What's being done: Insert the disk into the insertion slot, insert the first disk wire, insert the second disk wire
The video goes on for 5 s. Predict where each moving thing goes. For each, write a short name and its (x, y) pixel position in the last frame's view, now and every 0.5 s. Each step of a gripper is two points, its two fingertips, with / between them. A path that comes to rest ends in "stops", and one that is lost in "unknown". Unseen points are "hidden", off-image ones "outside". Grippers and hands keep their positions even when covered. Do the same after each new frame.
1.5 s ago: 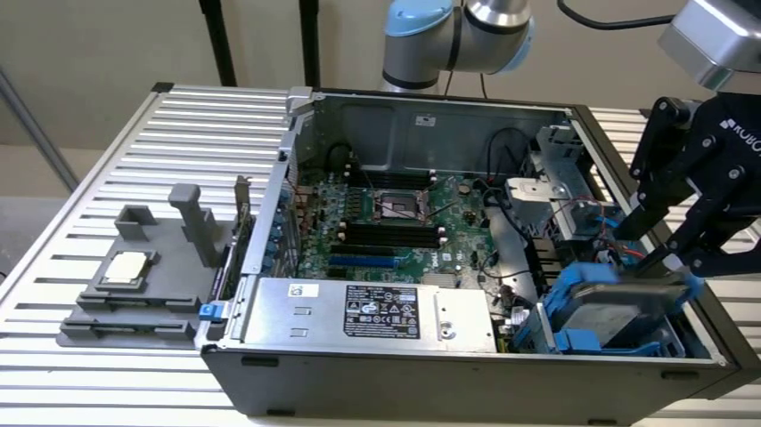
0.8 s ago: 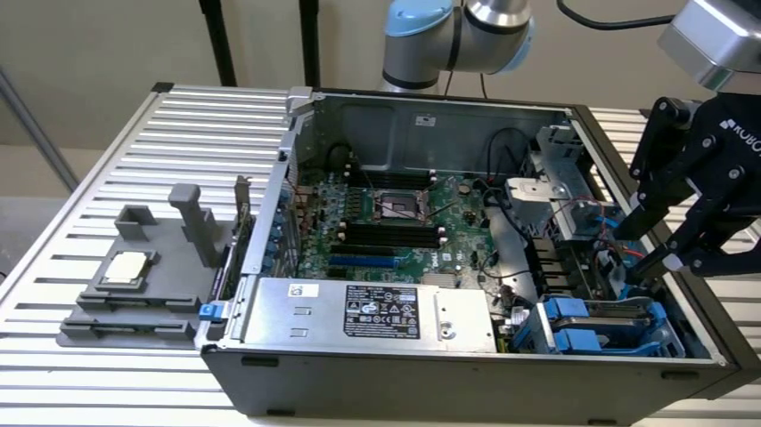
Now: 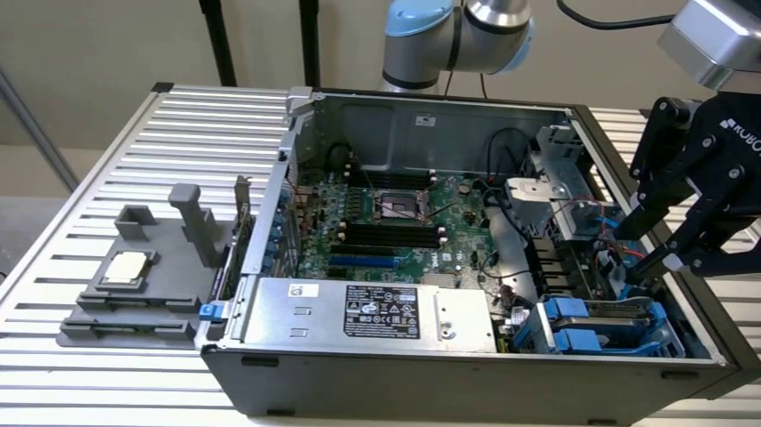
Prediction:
black two-finger gripper: (617, 235)/(630, 279) (617, 235)/(630, 279) (617, 235)/(630, 279) (617, 235)/(630, 279) (617, 235)/(630, 279) (637, 237)/(652, 281) (658, 242)/(677, 283) (666, 247)/(686, 286) (664, 253)/(685, 291) (654, 262)/(666, 289) (643, 265)/(650, 287)

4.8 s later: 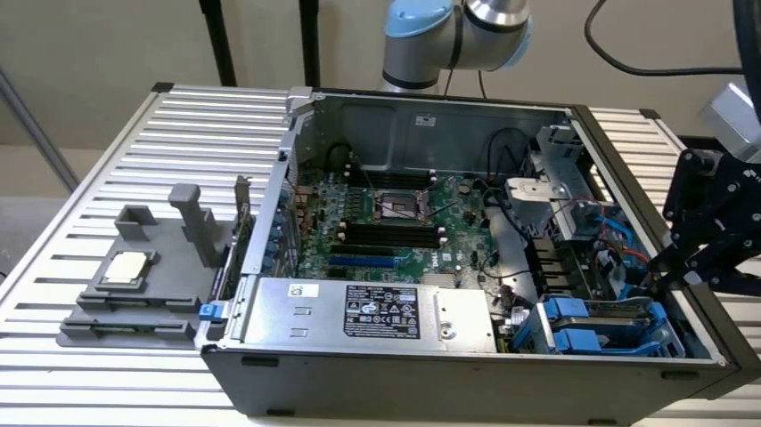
black two-finger gripper: (648, 267)/(654, 288) (636, 262)/(644, 286) (624, 257)/(634, 283) (612, 252)/(625, 281) (611, 256)/(624, 287) (615, 263)/(628, 297) stops

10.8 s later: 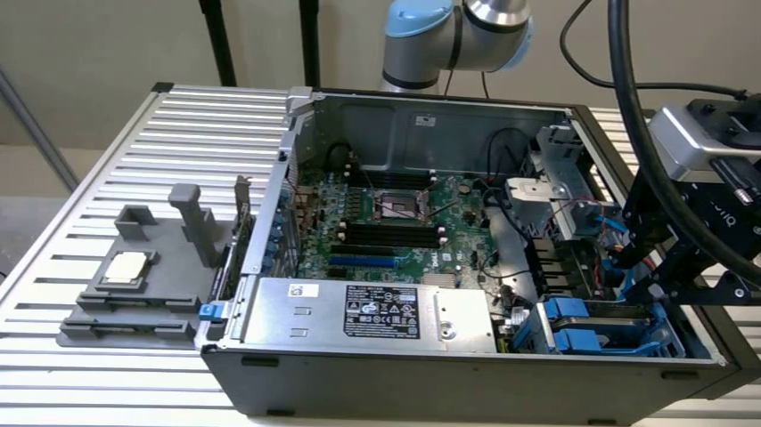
black two-finger gripper: (615, 263)/(628, 297) (615, 263)/(628, 297) (615, 263)/(628, 297) (616, 263)/(629, 297) (619, 262)/(631, 297) (621, 261)/(635, 298) (623, 259)/(639, 300) (623, 258)/(642, 308) (623, 262)/(645, 316) (624, 271)/(647, 325) (624, 279)/(649, 333)

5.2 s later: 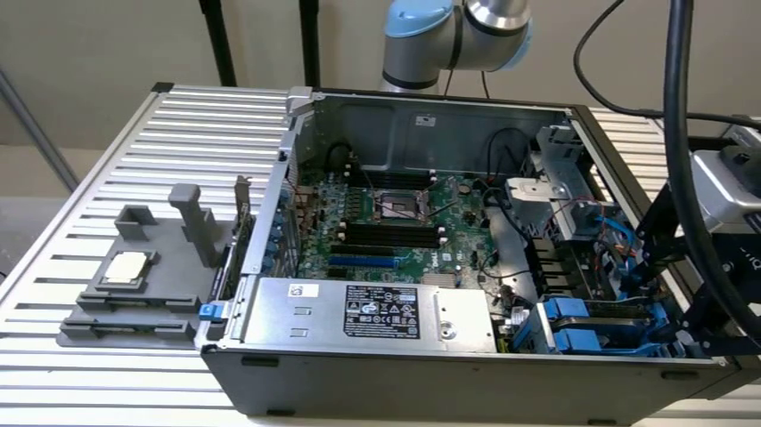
black two-finger gripper: (624, 282)/(650, 337) (624, 282)/(652, 336) (623, 282)/(653, 335) (622, 281)/(655, 335) (622, 281)/(654, 332) (622, 281)/(653, 328) (622, 281)/(652, 324) (622, 281)/(649, 318) (623, 281)/(643, 308) stops

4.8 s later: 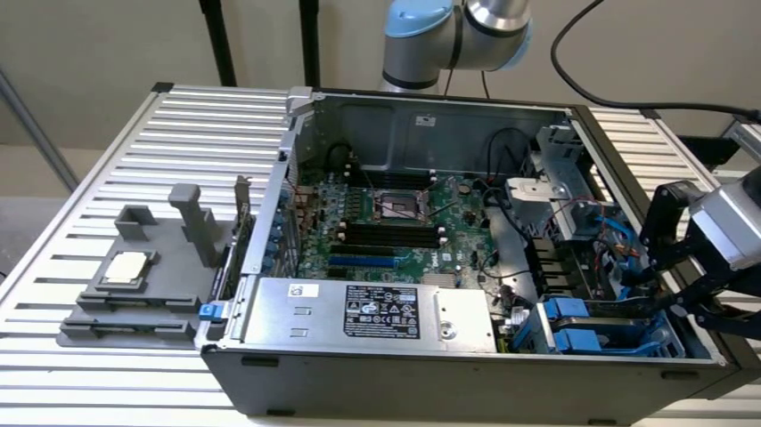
black two-finger gripper: (623, 280)/(641, 307) (626, 282)/(639, 302) (628, 285)/(637, 297) (627, 287)/(635, 297) (624, 288)/(633, 299) (621, 290)/(632, 301) (618, 292)/(630, 304) (613, 295)/(634, 311) stops

